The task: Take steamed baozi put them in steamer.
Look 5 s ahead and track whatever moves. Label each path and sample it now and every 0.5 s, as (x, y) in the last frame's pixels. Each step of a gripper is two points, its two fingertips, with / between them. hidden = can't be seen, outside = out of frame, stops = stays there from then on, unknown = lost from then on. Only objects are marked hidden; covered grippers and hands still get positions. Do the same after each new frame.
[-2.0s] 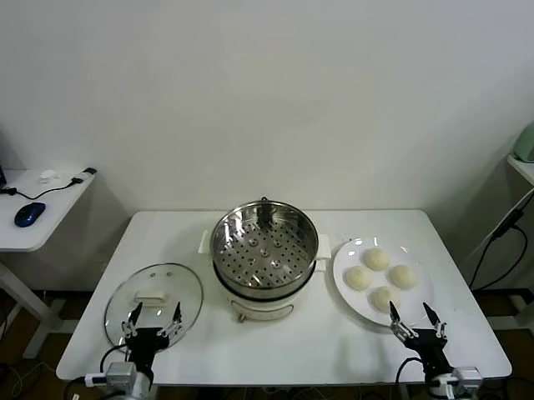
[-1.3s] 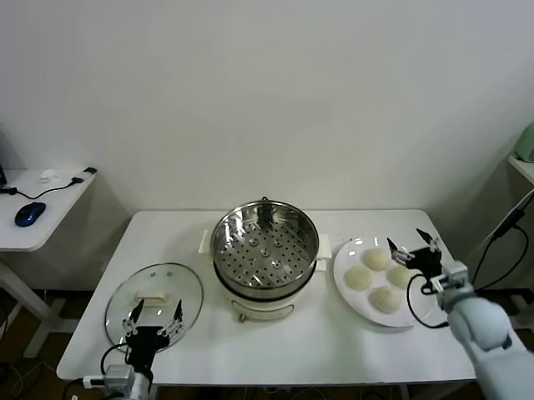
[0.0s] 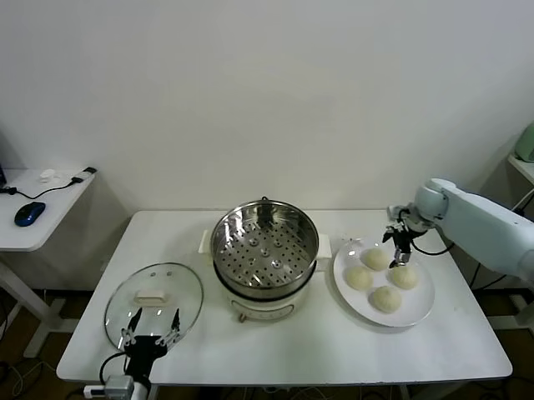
white baozi: (376, 259) (376, 259) (362, 248) (311, 211) (282, 219) (269, 229) stops
robot's left gripper: (140, 310)/(176, 310) (141, 312)/(177, 313) (142, 313)/(178, 314) (144, 311)/(180, 312) (142, 314)/(179, 315) (142, 317)/(178, 318) (140, 317)/(177, 317) (143, 316)/(180, 317) (143, 316)/(179, 317) stops
robot's right gripper: (385, 245)/(389, 270) (378, 248)/(381, 272) (375, 240)/(377, 258) (303, 190)/(315, 209) (269, 220)/(291, 230) (258, 224)/(279, 231) (253, 219)/(281, 229) (319, 190)/(344, 210) (378, 246)/(389, 275) (369, 264)/(373, 291) (360, 267)/(362, 290)

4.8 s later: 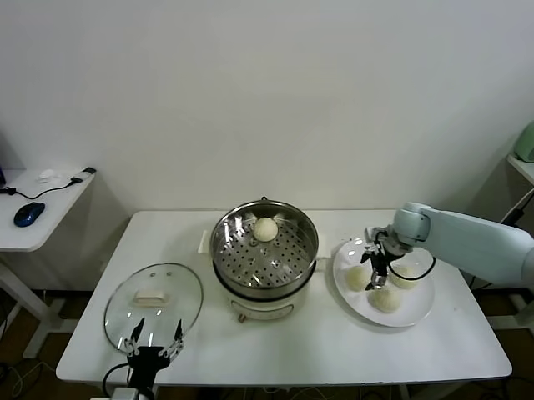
white baozi: (359, 277) (359, 277) (318, 236) (274, 222) (242, 244) (238, 251) stops
white baozi: (386, 299) (386, 299) (386, 299) (386, 299) (386, 299) (386, 299) (386, 299) (386, 299) (386, 299) (385, 297) (343, 236)
robot's left gripper: (143, 320)/(179, 321) (143, 320)/(179, 321) (145, 316)/(182, 317) (148, 312)/(185, 314) (148, 312)/(184, 314) (146, 310)/(182, 312) stops
robot's right gripper: (363, 264)/(366, 291) (360, 266)/(362, 285) (341, 210)/(344, 231) (266, 216)/(268, 238) (243, 238)/(244, 262) (246, 226)/(249, 255) (350, 219)/(360, 247) (389, 271)/(398, 300) (390, 285)/(396, 314) (383, 286)/(388, 309) (355, 218)/(365, 240)

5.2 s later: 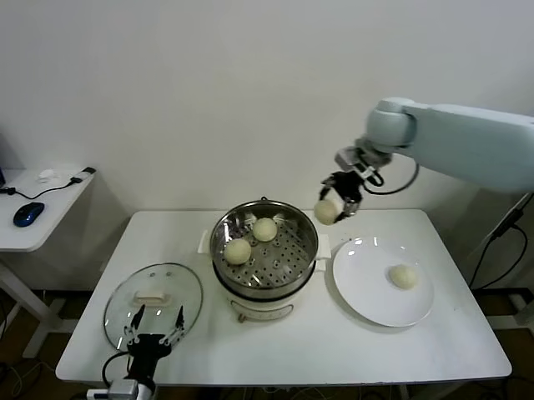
white baozi: (326, 212) (286, 251) (265, 271) (261, 274) stops
white baozi: (404, 277) (404, 277) (404, 277) (404, 277) (404, 277) (404, 277) (399, 268) (388, 248) (377, 227) (313, 219) (291, 240)
robot's right gripper: (314, 204)/(331, 226) (264, 252)/(292, 261) (251, 275)/(278, 280) (257, 251)/(290, 260) (359, 204)/(383, 228) (407, 246)/(419, 273) (406, 261)/(413, 287) (405, 265)/(410, 287) (386, 226)/(391, 248) (309, 200)/(315, 224) (292, 231)/(298, 255)

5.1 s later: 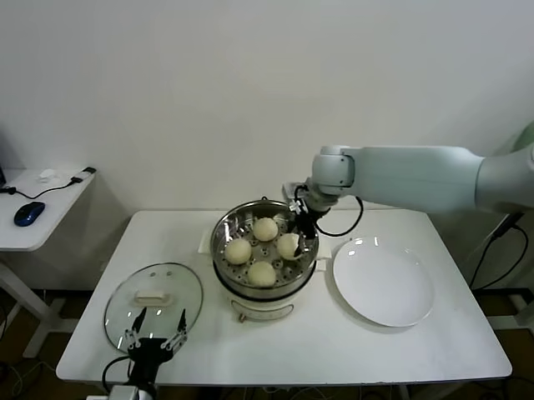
glass lid with white handle: (154, 309) (154, 309) (154, 309) (154, 309) (154, 309) (154, 309) (154, 309) (154, 309) (154, 309) (154, 309) (170, 290)
robot's left gripper: (145, 309)/(183, 310) (143, 309)/(181, 309) (143, 304)/(181, 304) (144, 291)/(181, 293) (136, 286)/(174, 290) (117, 285)/(150, 297) (127, 290)/(145, 306) (134, 285)/(147, 301) (137, 283)/(145, 296) (143, 289)/(145, 293) (133, 278)/(134, 280)
robot's right gripper: (292, 234)/(298, 257) (289, 234)/(296, 261) (280, 199)/(280, 227) (357, 164)/(338, 185) (409, 212)/(382, 221) (418, 263)/(389, 265) (414, 281)/(385, 281) (413, 287)/(383, 287) (409, 287)/(379, 287) stops

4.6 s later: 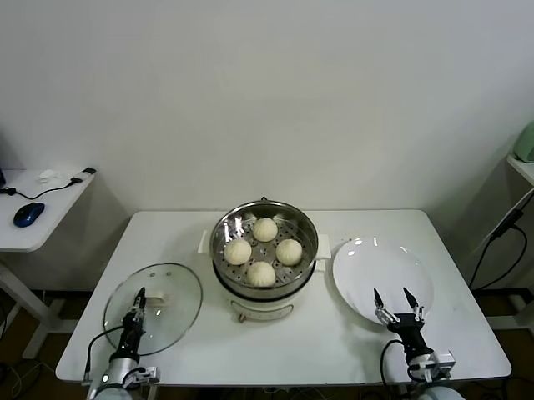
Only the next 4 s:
glass lid with white handle: (154, 309) (174, 285) (195, 261) (215, 237) (265, 239) (267, 244) stops
robot's left gripper: (143, 289)/(144, 291) (127, 272)/(128, 274) (126, 228)/(127, 230) (195, 213)/(196, 215) (249, 213)/(250, 215) (258, 218)/(258, 220) (254, 219)/(255, 221) (254, 216)/(256, 228) (243, 211)/(254, 235)
robot's right gripper: (407, 291)/(377, 290) (410, 290)/(380, 290) (411, 291)/(380, 291) (412, 294)/(381, 295) (419, 301)/(388, 301) (421, 304)/(389, 303) (421, 306)/(390, 305) (419, 306)/(387, 306) (421, 302)/(388, 301)

